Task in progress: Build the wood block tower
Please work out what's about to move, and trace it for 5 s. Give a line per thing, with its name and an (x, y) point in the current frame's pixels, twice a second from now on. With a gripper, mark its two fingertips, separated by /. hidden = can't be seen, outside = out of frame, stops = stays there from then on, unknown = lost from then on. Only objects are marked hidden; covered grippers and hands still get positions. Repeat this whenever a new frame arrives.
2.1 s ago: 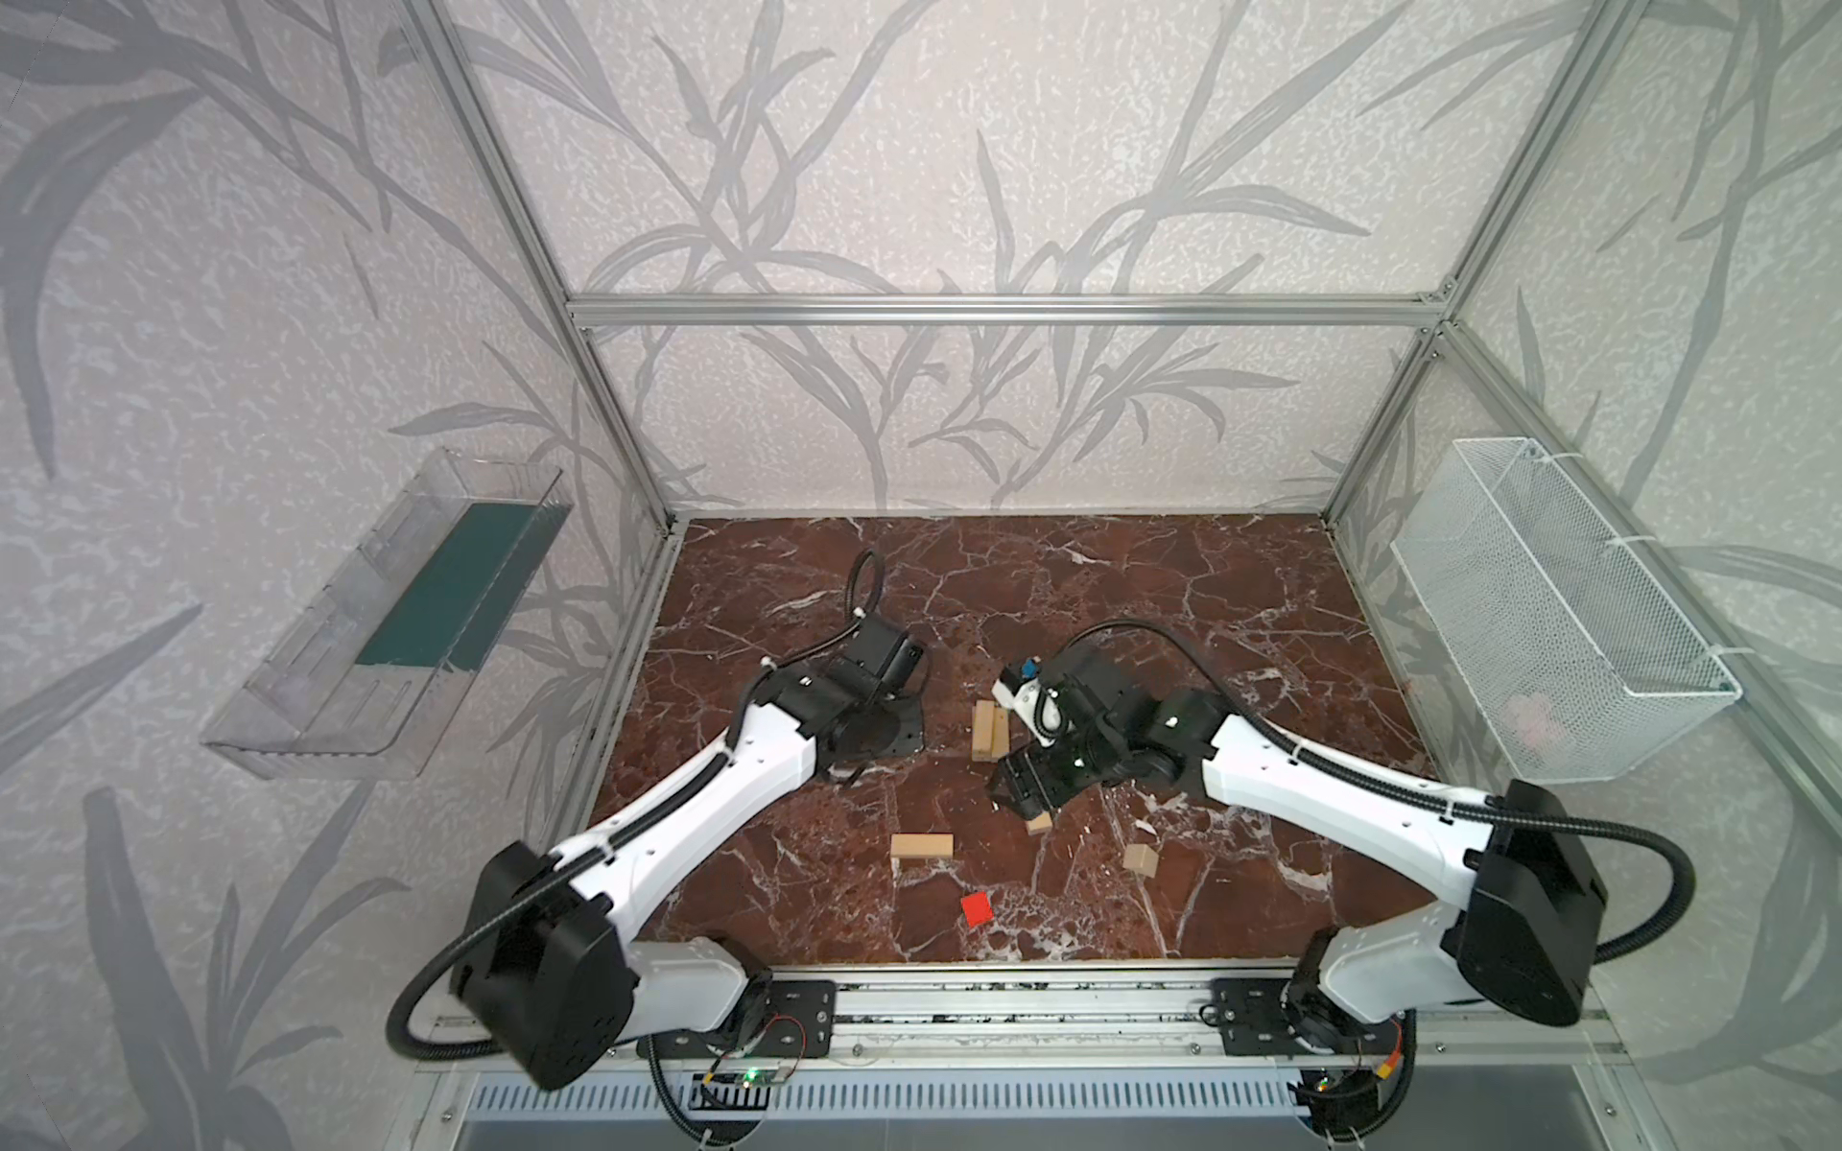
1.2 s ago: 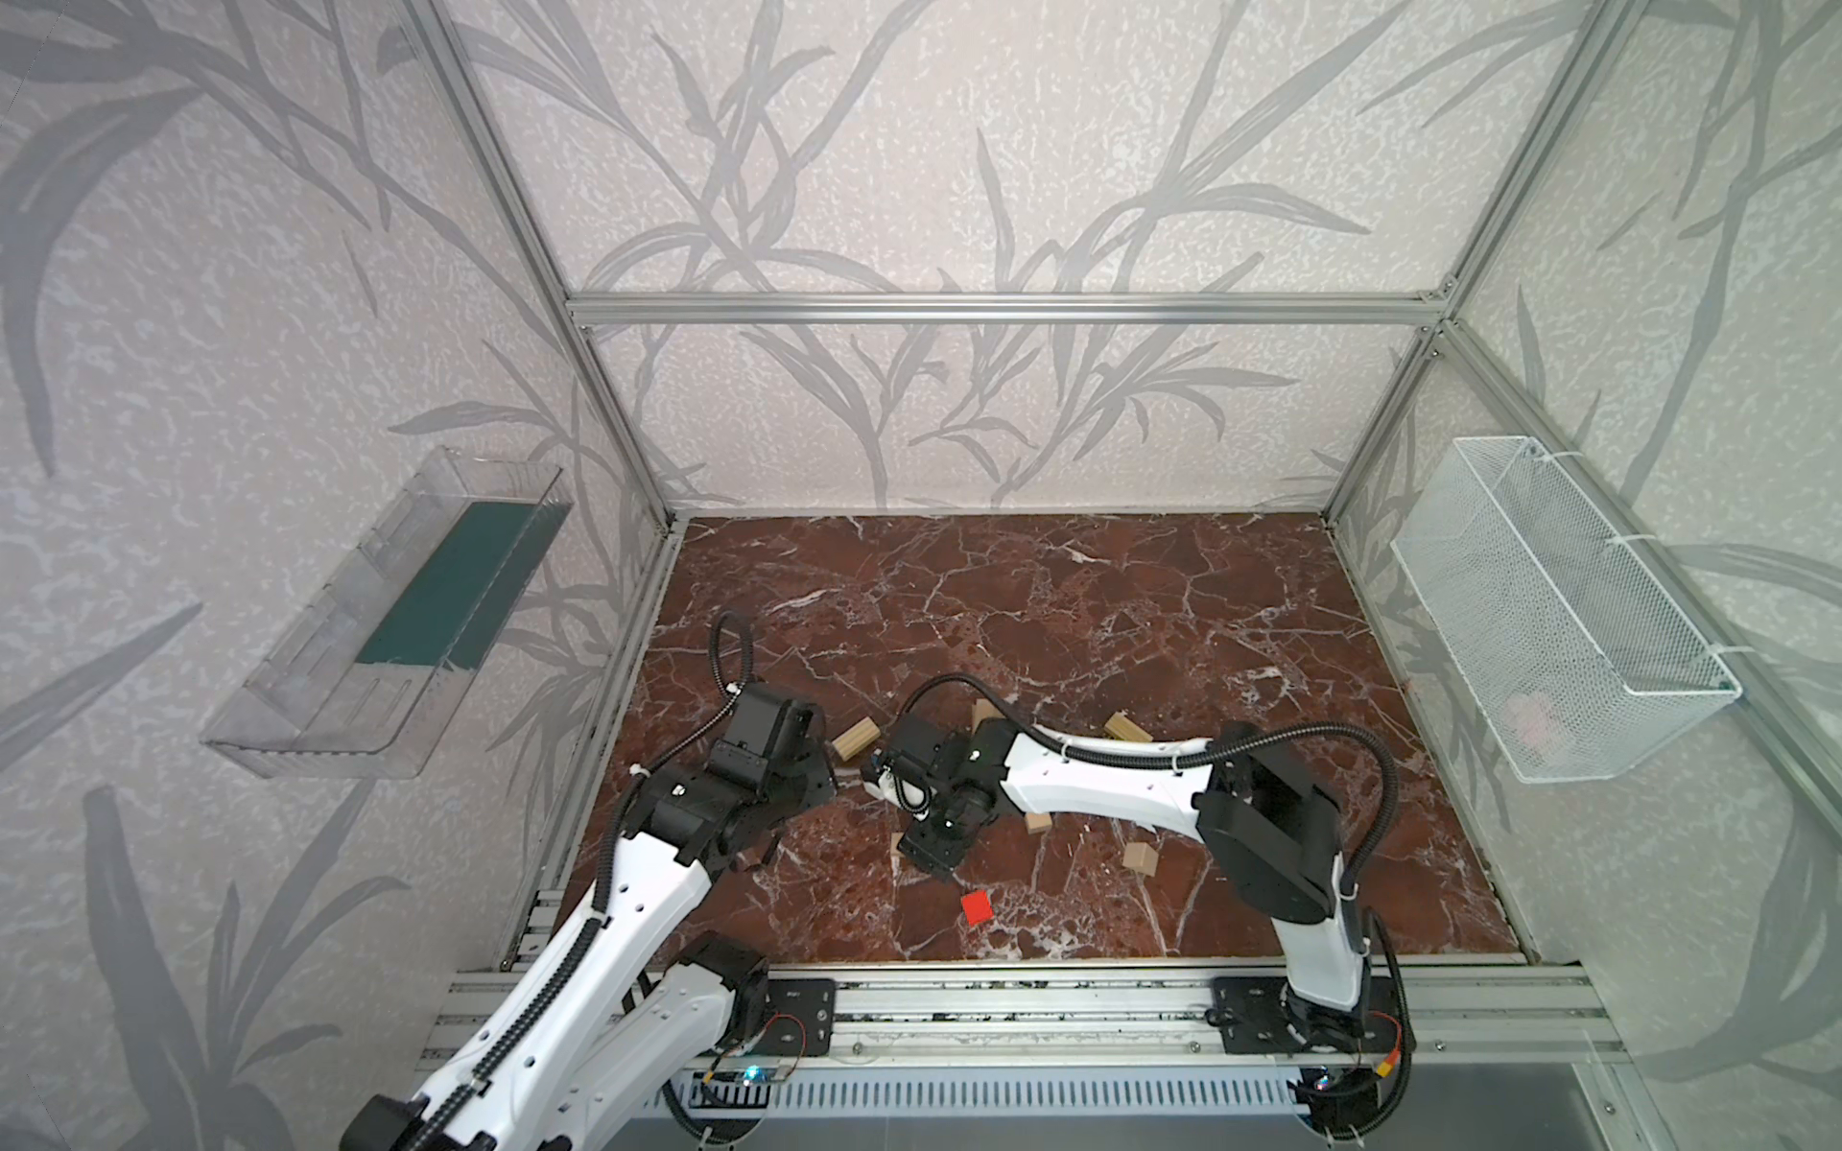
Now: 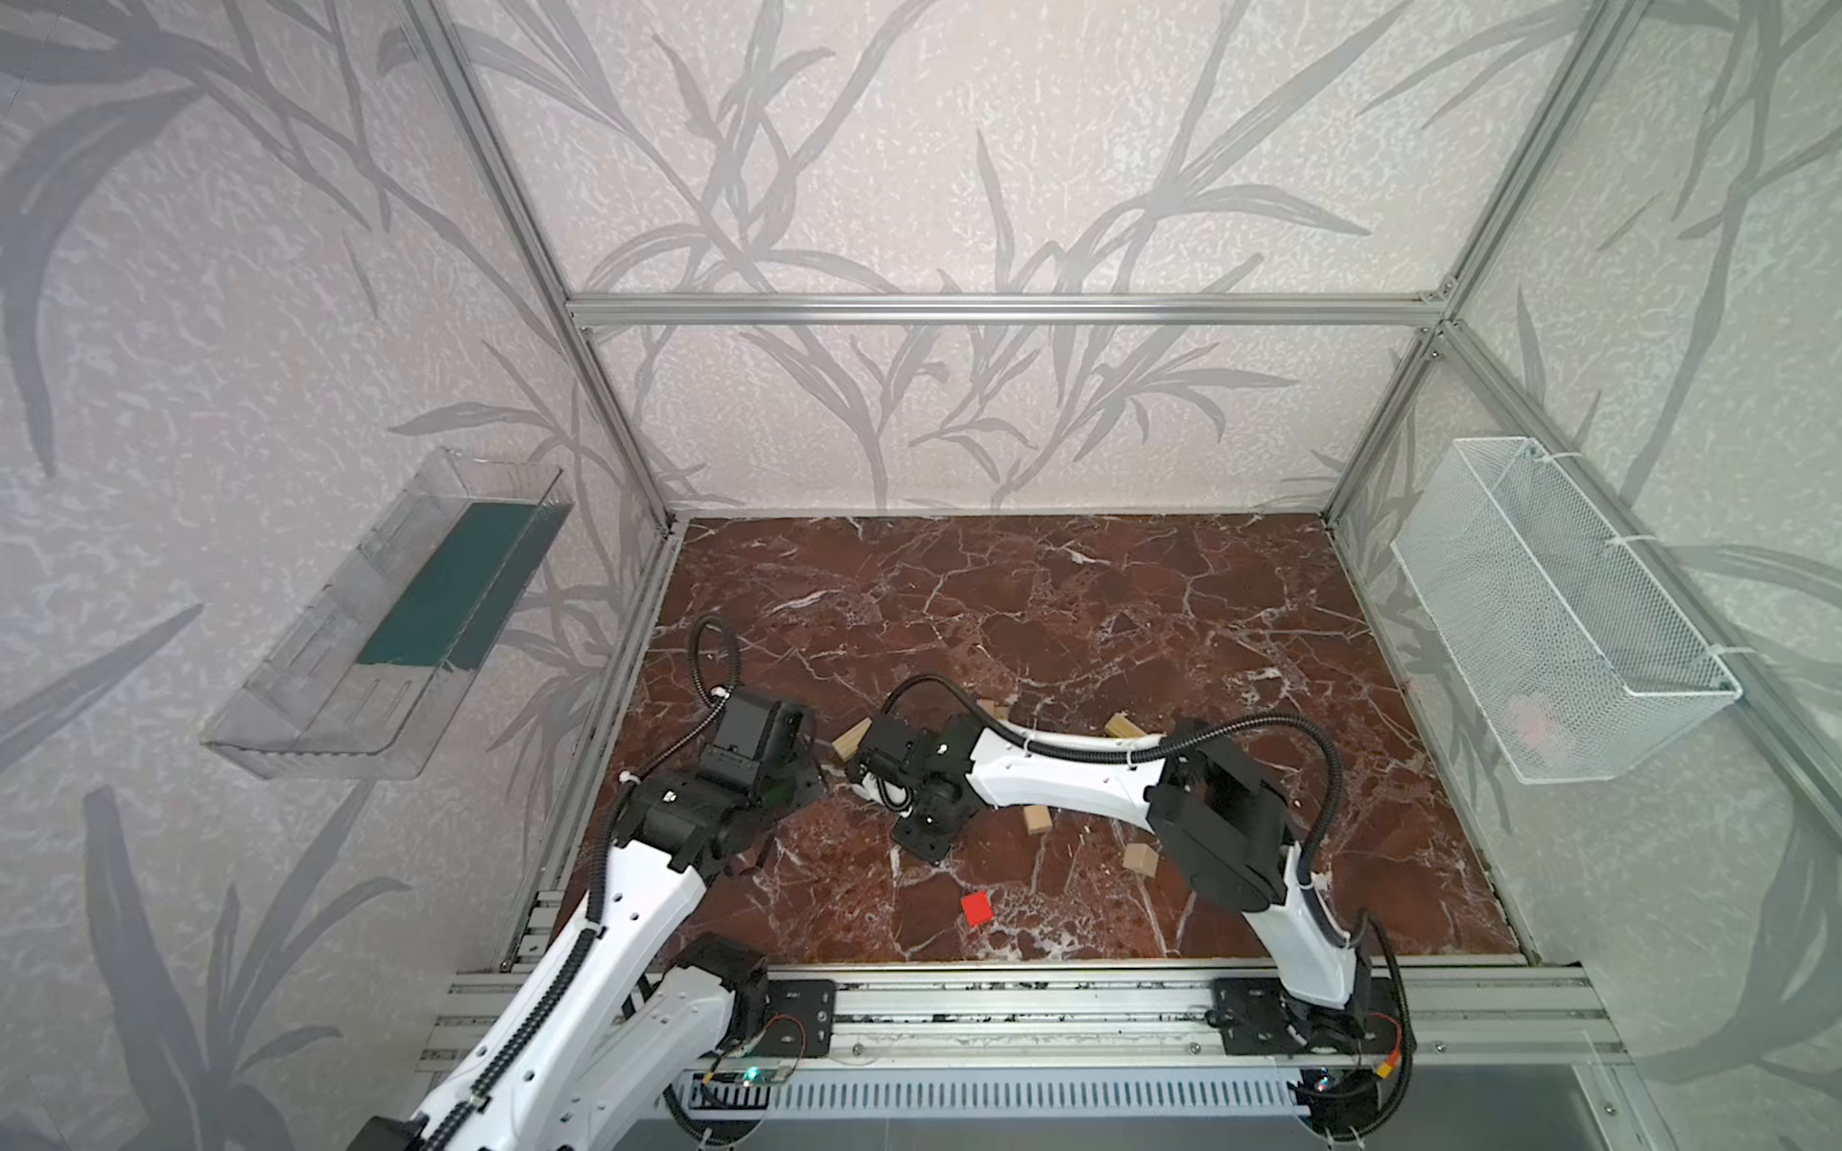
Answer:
robot's left gripper: (780, 782)/(815, 763) (796, 765)/(830, 747) (855, 735)/(886, 720) (886, 715)/(914, 701) (891, 720)/(919, 706) (894, 723)/(922, 709) (894, 723)/(922, 709) (894, 723)/(922, 709) (898, 725)/(925, 710) (945, 730)/(971, 718) (957, 722)/(980, 711)
robot's right gripper: (917, 847)/(925, 832) (945, 783)/(959, 774) (1006, 731)/(1022, 729) (1006, 726)/(1021, 726) (1001, 726)/(1015, 726) (997, 724)/(1011, 724) (996, 726)/(1011, 726) (992, 722)/(1012, 722) (996, 715)/(1017, 716) (1011, 728)/(1030, 732) (1000, 728)/(1019, 732)

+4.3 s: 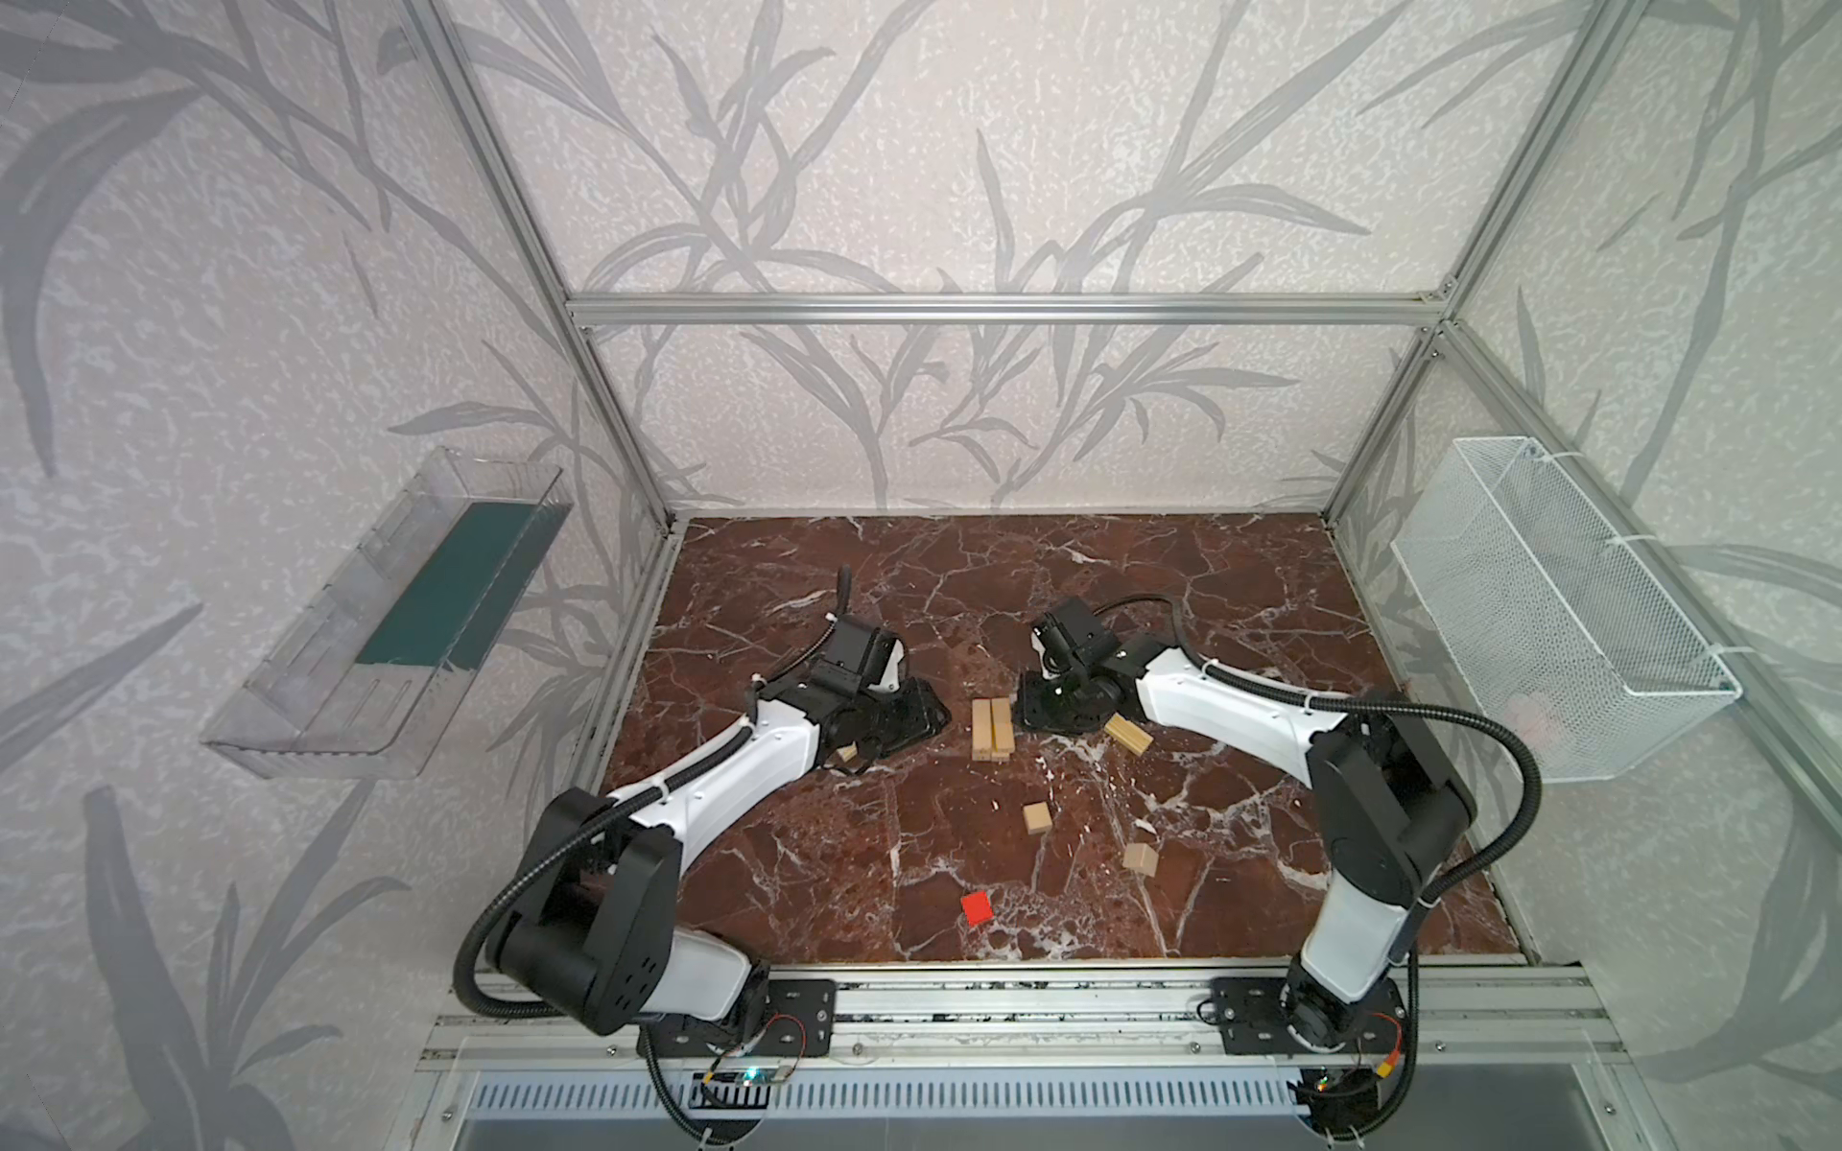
robot's left gripper: (925, 730)/(952, 717) (956, 725)/(979, 713) (959, 724)/(981, 712) (959, 723)/(981, 712) (959, 724)/(980, 712) (955, 722)/(977, 711) (951, 725)/(974, 713) (950, 725)/(972, 714) (944, 723)/(967, 712) (884, 708)/(922, 694) (843, 721)/(897, 707)
robot's right gripper: (1010, 719)/(1029, 721) (1000, 723)/(1019, 727) (998, 732)/(1016, 736) (993, 732)/(1010, 737) (996, 729)/(1014, 735) (991, 709)/(1010, 715) (990, 714)/(1010, 720) (988, 714)/(1008, 721) (990, 717)/(1012, 725) (993, 677)/(1037, 687) (968, 658)/(1023, 668)

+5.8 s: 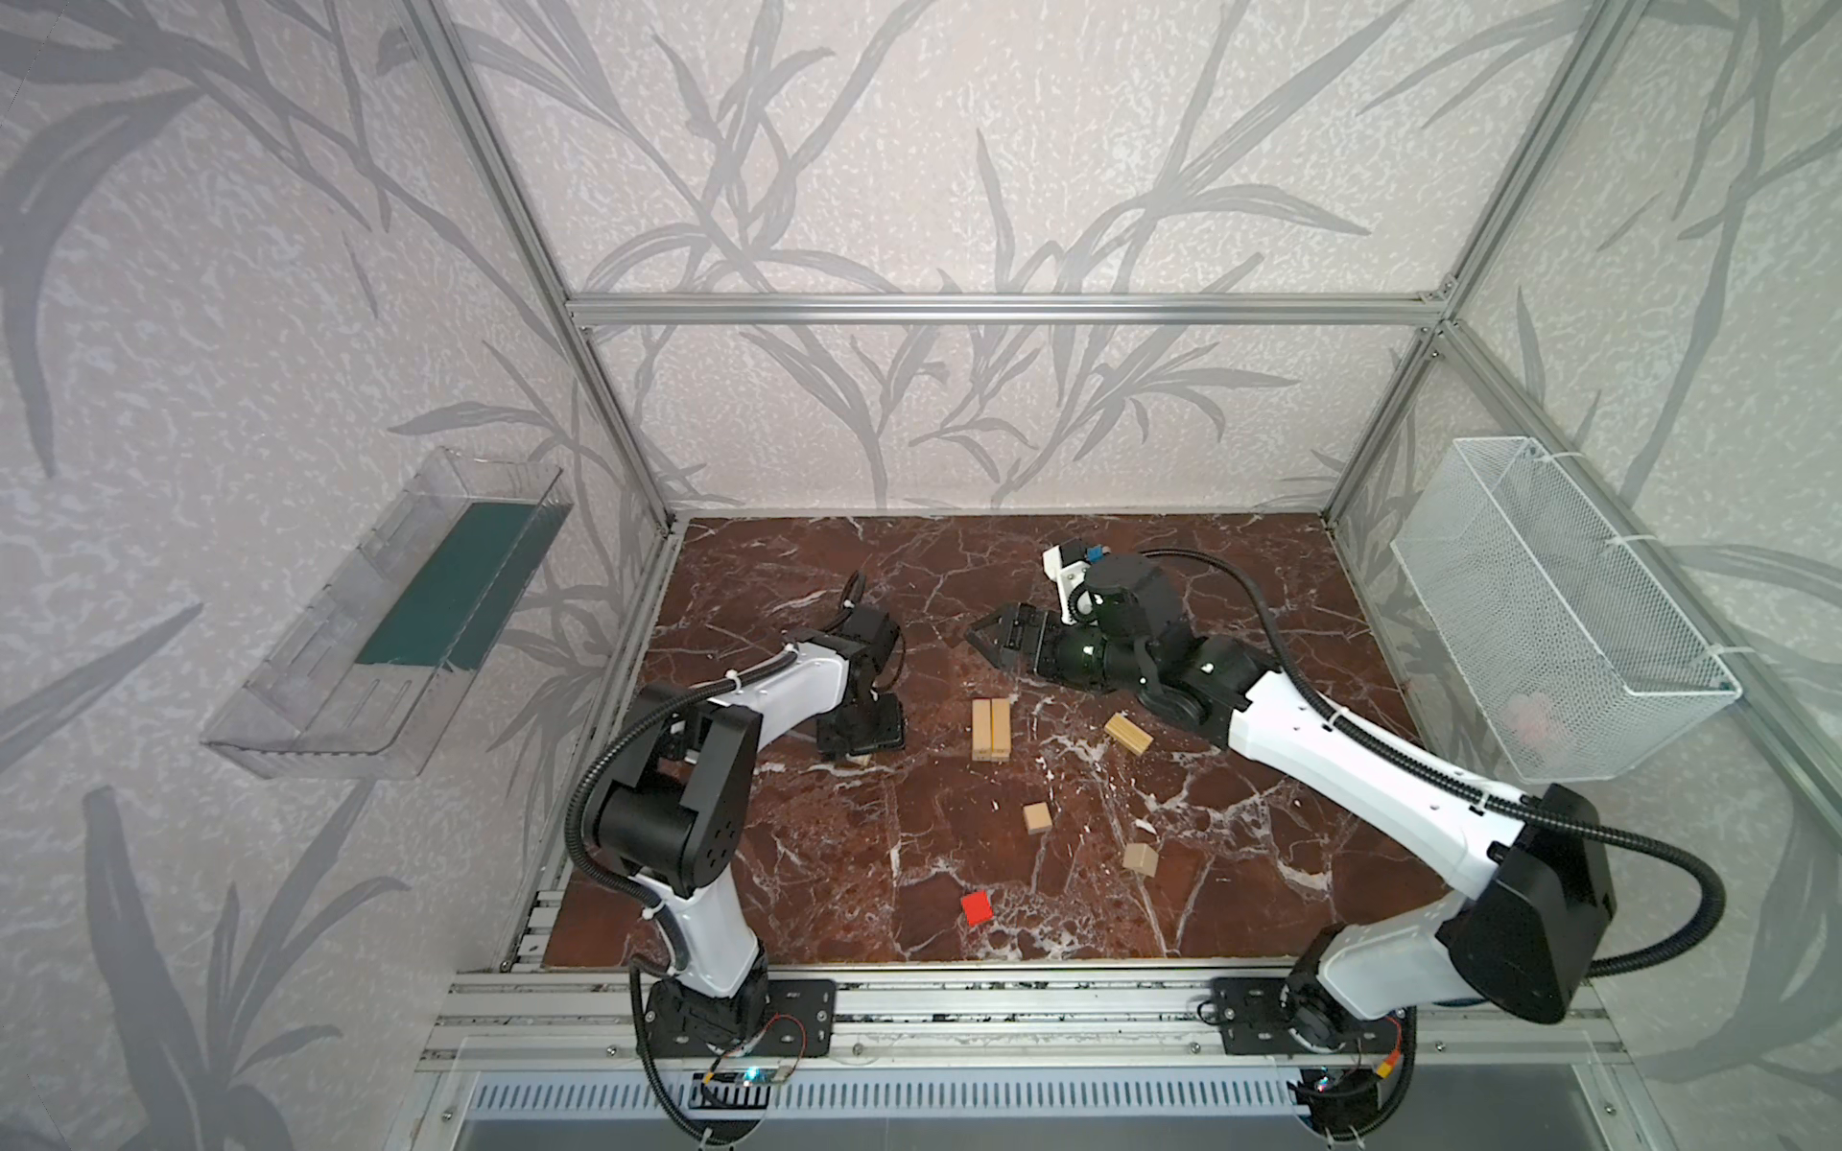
short wood block: hidden (866, 742) (867, 742) (873, 741) (901, 736) (956, 725) (989, 719) stops
robot's left gripper: (854, 755)/(897, 748) (858, 747)/(886, 743) (862, 744)/(883, 742) (868, 742)/(883, 741) (893, 743)/(907, 742) (964, 716)/(978, 715) (988, 717)/(1002, 717) stops
robot's right gripper: (966, 633)/(1018, 649) (964, 623)/(1014, 640) (968, 613)/(1017, 631) (970, 615)/(1020, 633) (1022, 640)/(1077, 653) (1054, 705)/(1109, 710) (1068, 722)/(1119, 729) (1073, 711)/(1123, 719) stops

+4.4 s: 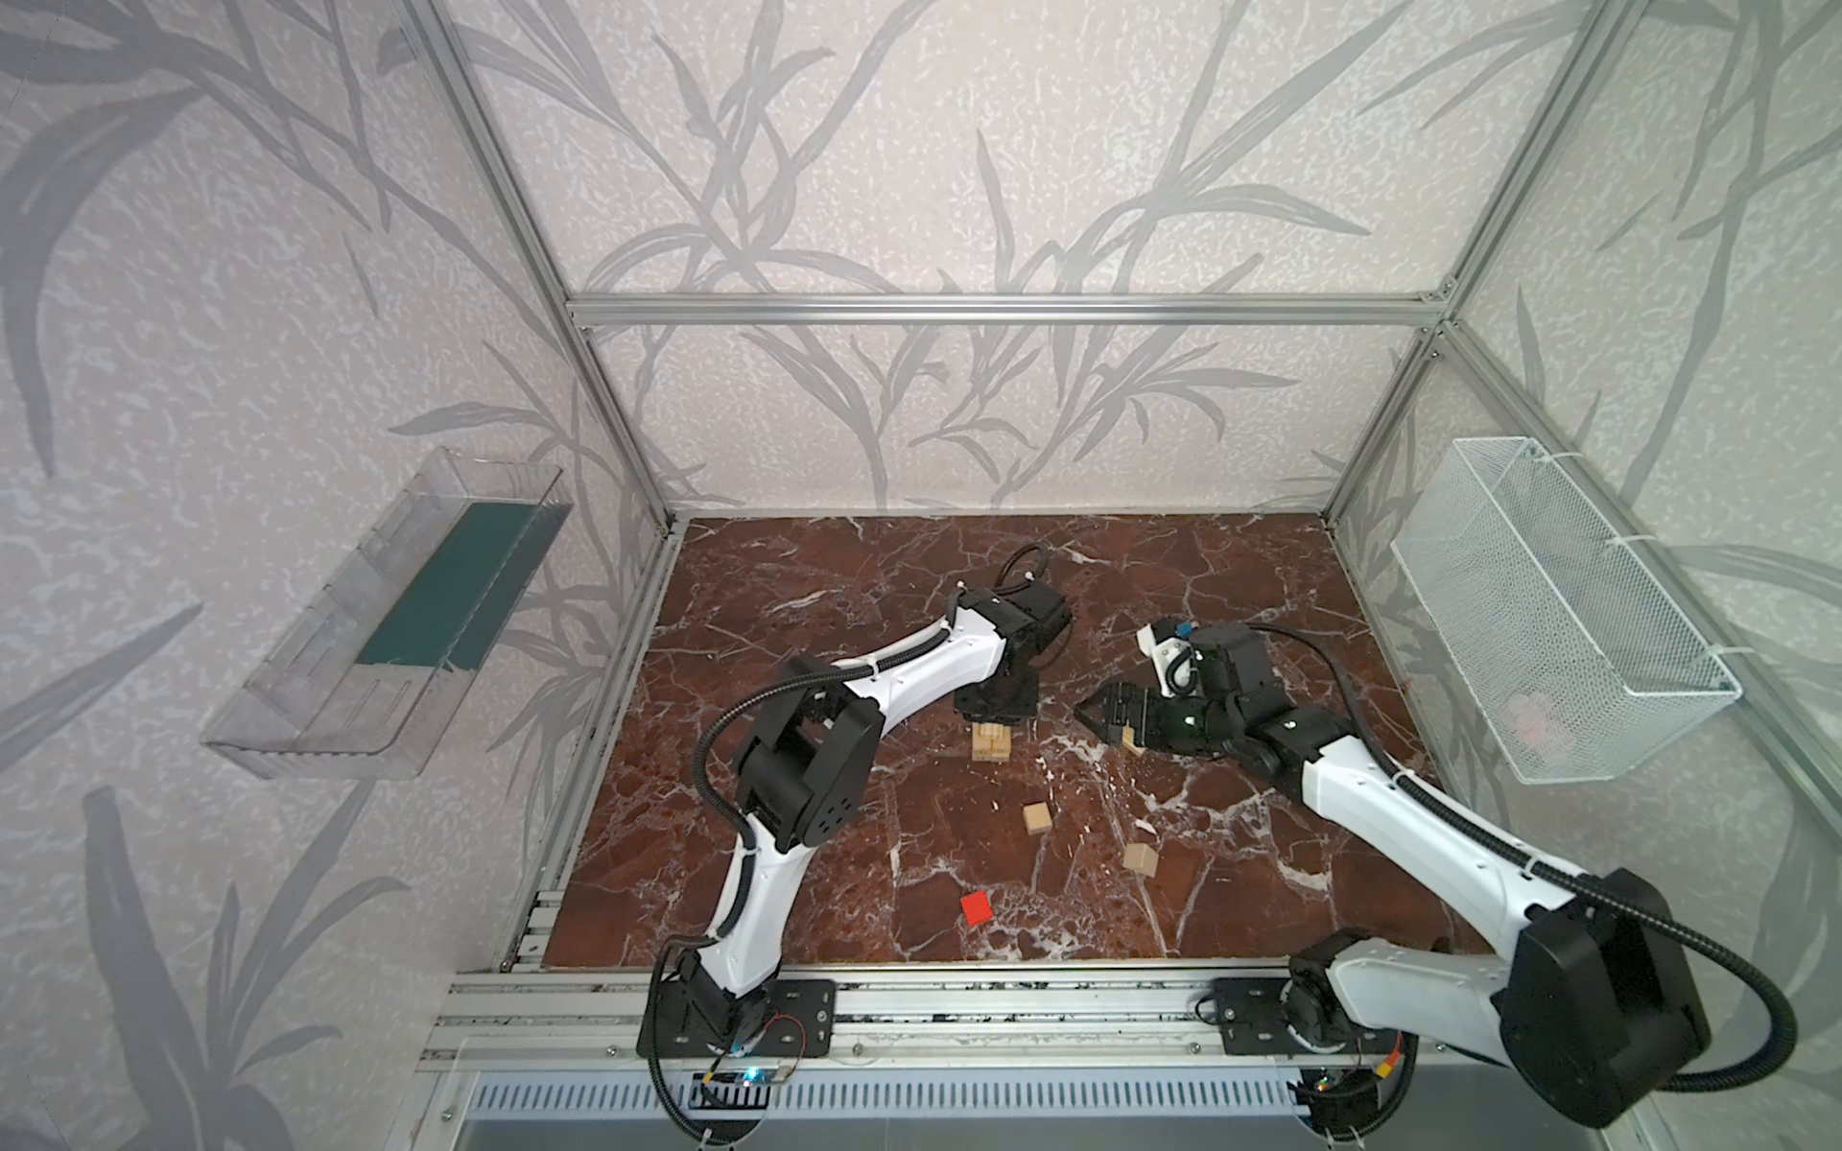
robot's left gripper: (992, 719)/(1006, 720) (989, 720)/(1003, 721) (987, 721)/(1005, 722) (985, 721)/(1006, 723) (981, 721)/(1013, 723) (975, 688)/(1026, 690) (940, 697)/(1007, 701) (919, 705)/(991, 705) (908, 713)/(979, 708) stops
robot's right gripper: (1077, 711)/(1126, 720) (1078, 709)/(1128, 718) (1079, 709)/(1128, 719) (1079, 708)/(1128, 719) (1081, 707)/(1130, 718) (1083, 699)/(1137, 708) (1084, 711)/(1144, 709) (1084, 728)/(1139, 724) (1085, 754)/(1126, 748) (1091, 747)/(1134, 749) (1096, 738)/(1132, 745)

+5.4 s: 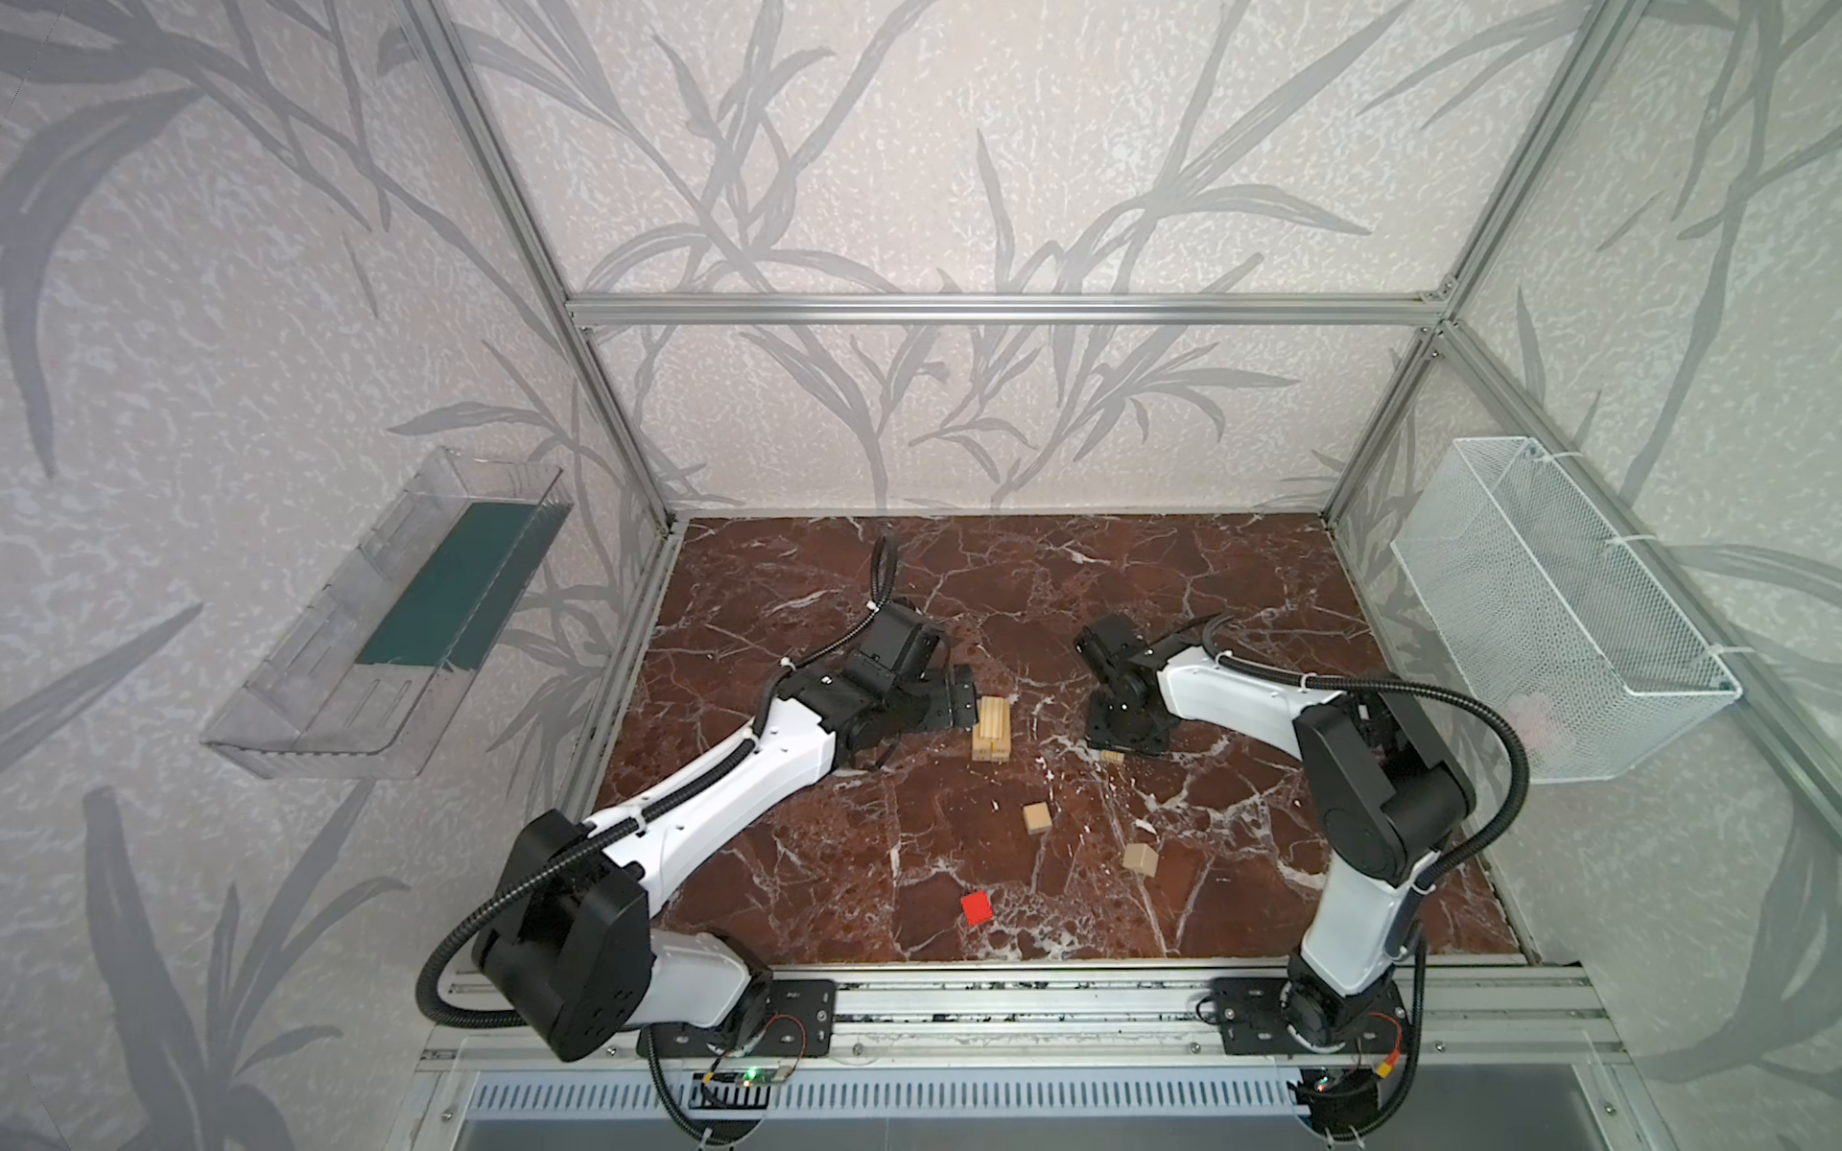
short wood block: (1117, 740) (1117, 740) (1110, 726) hidden (993, 716) stops
robot's left gripper: (904, 704)/(973, 693) (903, 702)/(971, 691) (890, 707)/(958, 695) (863, 730)/(932, 713) (848, 743)/(917, 722) stops
robot's right gripper: (1100, 739)/(1129, 746) (1105, 739)/(1125, 742) (1101, 721)/(1121, 723) (1044, 708)/(1064, 709) (994, 708)/(1014, 708) (984, 714)/(1004, 715) stops

